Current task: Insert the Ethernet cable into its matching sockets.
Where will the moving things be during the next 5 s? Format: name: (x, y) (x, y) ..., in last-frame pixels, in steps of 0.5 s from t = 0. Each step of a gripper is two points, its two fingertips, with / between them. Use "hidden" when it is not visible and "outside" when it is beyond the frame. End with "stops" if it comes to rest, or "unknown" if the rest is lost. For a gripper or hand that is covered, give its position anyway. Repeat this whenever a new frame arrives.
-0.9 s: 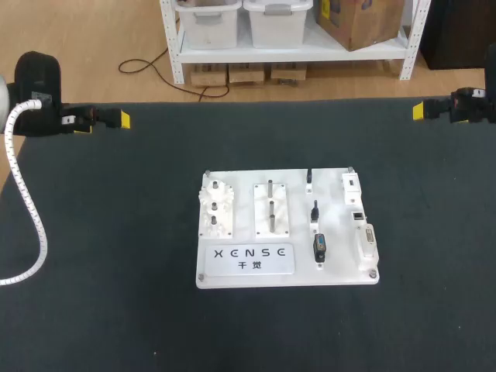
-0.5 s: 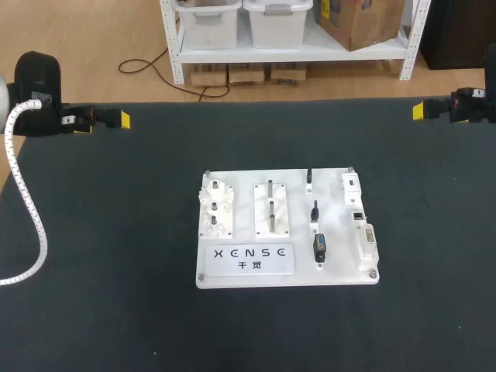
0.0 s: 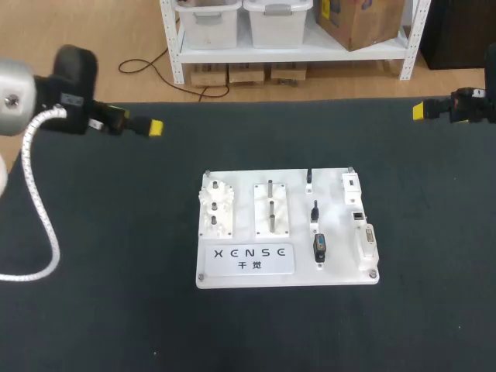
black Ethernet cable plug: (315, 212) (315, 212) (315, 212) (315, 212) (315, 212) (315, 212) (315, 212) (315, 212) (315, 212) (316, 209) (326, 204)
robot's left gripper: (124, 117)/(156, 128) (193, 148)/(210, 177) (220, 165)/(215, 205) (225, 170)/(219, 208) stops
robot's right gripper: (416, 115)/(450, 118) (416, 115)/(450, 118) (416, 115)/(451, 118) (416, 115)/(451, 118) (416, 115)/(450, 118) (367, 127)/(406, 127) (317, 170)/(364, 171) (299, 203)/(347, 197) (301, 211)/(335, 207) (312, 212)/(319, 211) (322, 200)/(329, 199)

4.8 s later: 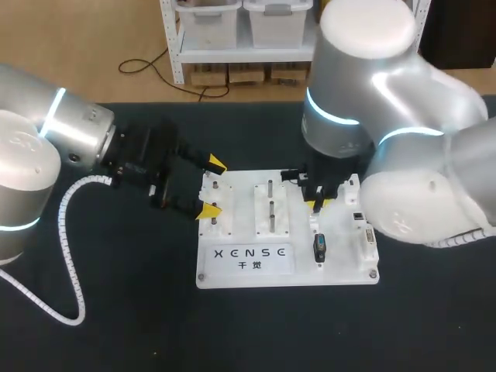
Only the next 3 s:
black Ethernet cable plug: (318, 205) (339, 203) (360, 201) (363, 204) stops
robot's right gripper: (313, 206)/(320, 205) (339, 199)/(346, 198) (356, 200)/(363, 200) (359, 204)/(366, 203) (358, 205)/(365, 205) stops

